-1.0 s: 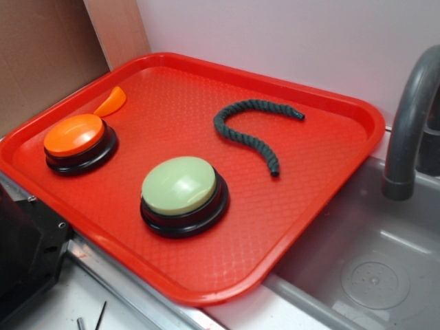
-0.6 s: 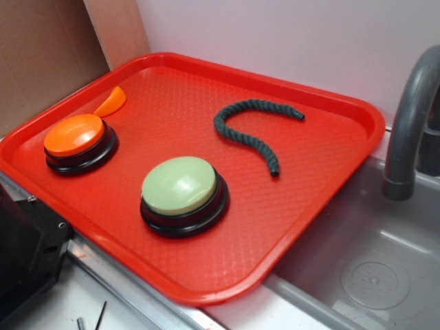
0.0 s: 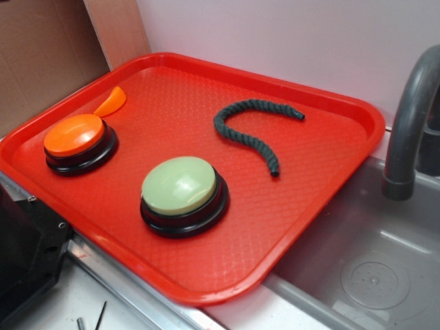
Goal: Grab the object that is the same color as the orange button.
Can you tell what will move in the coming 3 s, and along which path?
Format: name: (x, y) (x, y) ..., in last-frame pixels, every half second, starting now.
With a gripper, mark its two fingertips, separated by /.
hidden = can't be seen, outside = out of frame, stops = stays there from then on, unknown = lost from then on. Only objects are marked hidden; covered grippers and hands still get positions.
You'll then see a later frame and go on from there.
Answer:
robot's right gripper: (15, 2)/outside (75, 34)/(124, 26) (103, 69)/(145, 66) (99, 97)/(140, 99) (111, 99)/(138, 98) (116, 96)/(136, 95) (121, 80)/(142, 78)

